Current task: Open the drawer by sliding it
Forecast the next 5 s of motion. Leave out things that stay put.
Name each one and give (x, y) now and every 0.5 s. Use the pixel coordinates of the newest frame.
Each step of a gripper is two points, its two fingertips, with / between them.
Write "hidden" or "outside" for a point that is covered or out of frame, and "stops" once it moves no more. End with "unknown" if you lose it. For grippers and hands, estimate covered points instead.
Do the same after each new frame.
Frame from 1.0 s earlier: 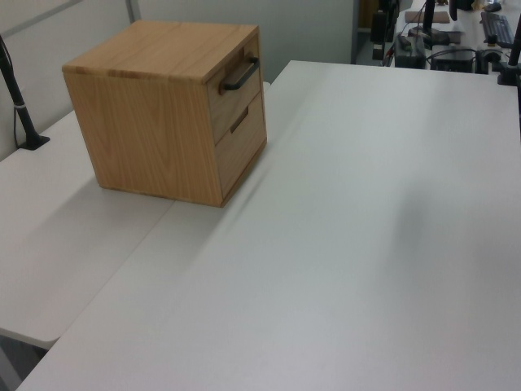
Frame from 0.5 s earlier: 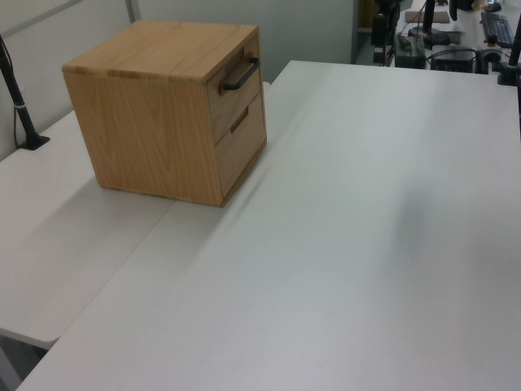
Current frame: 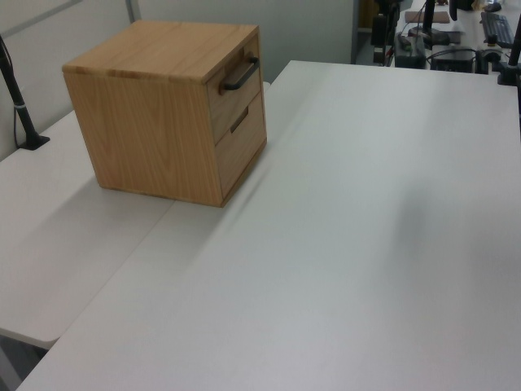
wooden drawer with black handle: (200, 85) (200, 85) (200, 85) (200, 85) (200, 85) (200, 85) (200, 85) (200, 85) (203, 85) (213, 86) (236, 89)
gripper: (388, 45)/(379, 62) (389, 45)/(379, 61) (390, 48)/(379, 64) (380, 50)/(353, 57) (336, 58)/(301, 46) (301, 75)/(270, 56) (280, 80)/(250, 57) (275, 92)/(246, 72) (254, 79)/(250, 75) (262, 80)/(257, 76) (292, 84)/(286, 81)

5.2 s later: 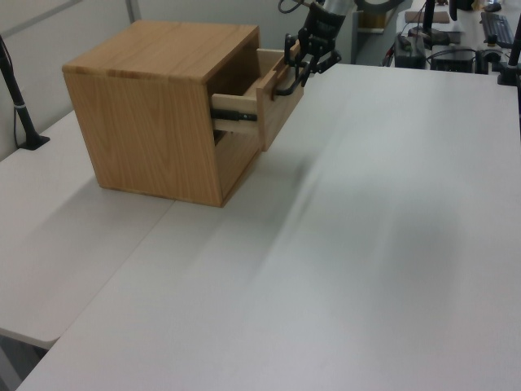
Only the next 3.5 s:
wooden drawer with black handle: (245, 90) (261, 91) (273, 92) (281, 93) stops
gripper: (302, 85)/(296, 83) (319, 85)/(313, 83) (332, 84)/(326, 84) (355, 87)/(336, 88) (369, 72)/(332, 74) (390, 43)/(356, 46) (401, 37)/(382, 49) (401, 41)/(391, 56)

